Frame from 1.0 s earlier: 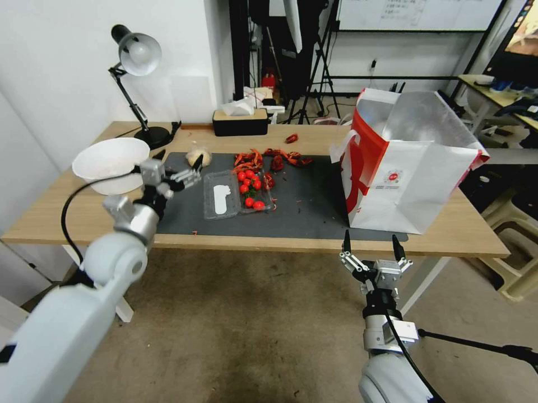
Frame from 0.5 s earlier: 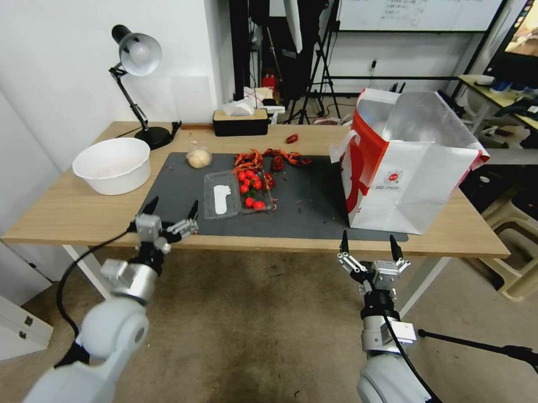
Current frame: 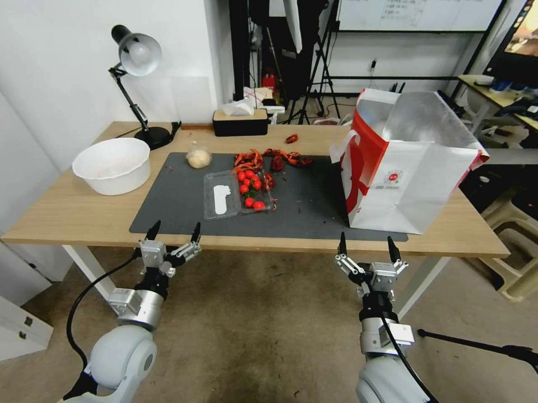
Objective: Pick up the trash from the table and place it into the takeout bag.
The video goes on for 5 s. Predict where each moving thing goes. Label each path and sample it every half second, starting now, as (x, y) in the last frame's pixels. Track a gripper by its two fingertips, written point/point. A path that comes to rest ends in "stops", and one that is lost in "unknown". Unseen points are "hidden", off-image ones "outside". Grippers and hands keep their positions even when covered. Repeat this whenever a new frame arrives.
crumpled beige plastic wad: (198, 157) (198, 157) (198, 157) (198, 157) (198, 157) (198, 157) (198, 157) (199, 150) (229, 121) (337, 84) (386, 91)
robot's left gripper: (161, 217)/(199, 219) (158, 216)/(196, 218) (163, 182)/(199, 185) (170, 154)/(202, 158) (180, 141)/(208, 146) (183, 150)/(210, 154) (188, 154)/(209, 157) (195, 156)/(202, 157) (229, 109)/(230, 110) (347, 75)/(348, 76) (387, 96)/(388, 97)

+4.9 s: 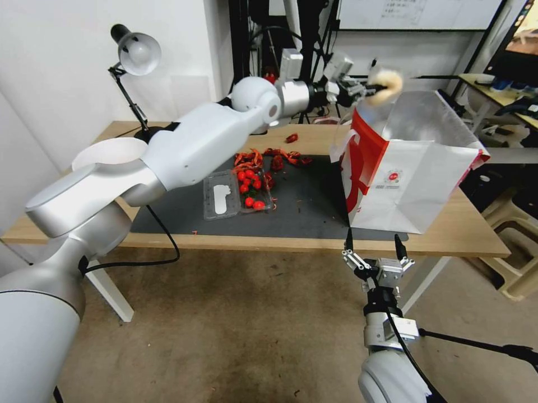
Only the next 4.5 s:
crumpled beige plastic wad: (383, 86) (398, 110) hidden hidden hidden hidden hidden hidden hidden hidden
robot's left gripper: (386, 88)/(387, 89) (395, 108)/(401, 114) (384, 83)/(405, 102) (325, 63)/(355, 72) (264, 80)/(295, 83) (203, 129)/(235, 133) (165, 177)/(202, 179) (152, 218)/(192, 217) (155, 222)/(194, 222) (155, 221)/(194, 221)
robot's right gripper: (395, 235)/(350, 230) (395, 235)/(350, 230) (396, 235)/(351, 229) (397, 234)/(351, 228) (396, 234)/(351, 228) (393, 235)/(348, 230) (389, 237)/(344, 234) (385, 239)/(341, 236) stops

